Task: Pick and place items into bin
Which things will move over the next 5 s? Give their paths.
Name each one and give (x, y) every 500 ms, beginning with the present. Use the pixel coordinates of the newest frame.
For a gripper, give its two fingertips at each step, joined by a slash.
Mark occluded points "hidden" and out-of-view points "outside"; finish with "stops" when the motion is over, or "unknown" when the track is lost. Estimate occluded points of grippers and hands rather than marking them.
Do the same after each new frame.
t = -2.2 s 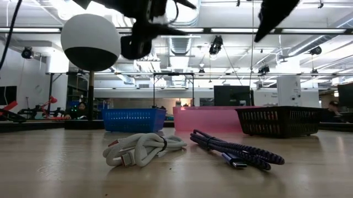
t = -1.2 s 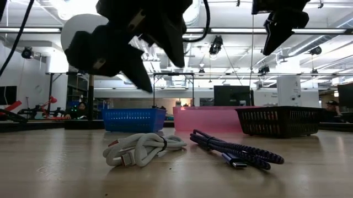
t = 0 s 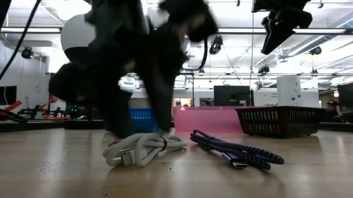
white coiled cable: (143, 148) (145, 148) (175, 97) (206, 46) (229, 11) (237, 1) (238, 2) (238, 3) (238, 4) (237, 5) (235, 33)
robot's left gripper: (133, 143)/(164, 130) (132, 167)/(160, 157) (129, 175)/(133, 174) (179, 98)/(181, 96) outside outside outside (237, 0)/outside (237, 2)/outside (237, 2)/(238, 0) (231, 13)/outside
robot's right gripper: (264, 55)/(264, 55) (265, 53)/(264, 53) (270, 41)/(269, 41) outside outside outside outside outside outside outside (229, 15)/(229, 15)

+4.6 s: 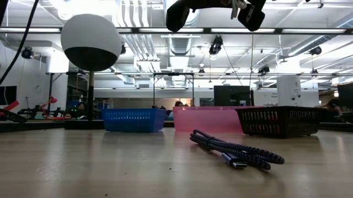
white coiled cable: (237, 5) (234, 40) (233, 64) (233, 81) (233, 98) hidden hidden hidden hidden hidden hidden
robot's left gripper: (236, 3)/outside (230, 14)/outside (224, 10)/outside outside outside outside (217, 15)/outside (198, 69)/(218, 52) (173, 91)/(196, 78) (180, 120)/(204, 106) (191, 143)/(215, 129)
robot's right gripper: outside (230, 27)/(230, 27) (234, 59)/(234, 59) (236, 90)/(236, 90) (231, 94)/(231, 94) (230, 77)/(232, 77) (246, 47)/(248, 49) (259, 54)/(260, 55) (256, 57)/(258, 59) stops

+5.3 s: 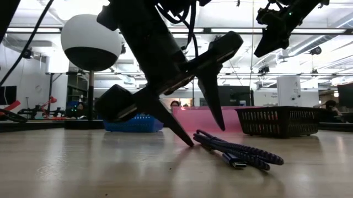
dark blue braided cable: (238, 151) (233, 154) (178, 156) (211, 79) (212, 56) hidden hidden hidden hidden hidden hidden
robot's left gripper: (192, 146)/(217, 132) (191, 151)/(199, 147) (201, 142)/(201, 142) (230, 55)/(230, 55) (203, 43)/(203, 43) (197, 67)/(197, 67) (200, 76)/(204, 75) (203, 7)/(204, 5) outside outside (94, 9)/(94, 9)
robot's right gripper: (255, 56)/(256, 57) (255, 56)/(256, 57) (253, 55)/(255, 56) (254, 55)/(255, 56) (254, 55)/(255, 56) (254, 55)/(255, 57) (254, 55)/(255, 57) (243, 43)/(244, 45) outside outside outside

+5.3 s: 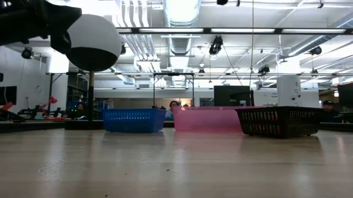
robot's left gripper: (84, 13)/(84, 13) (83, 15)/(83, 15) (83, 16)/(83, 16) (85, 19)/(85, 19) (87, 37)/(87, 37) (87, 47)/(87, 47) (87, 50)/(87, 50) stops
robot's right gripper: outside outside outside (280, 21)/(280, 21) (280, 45)/(280, 45) (280, 45)/(280, 45) (279, 48)/(279, 48) stops

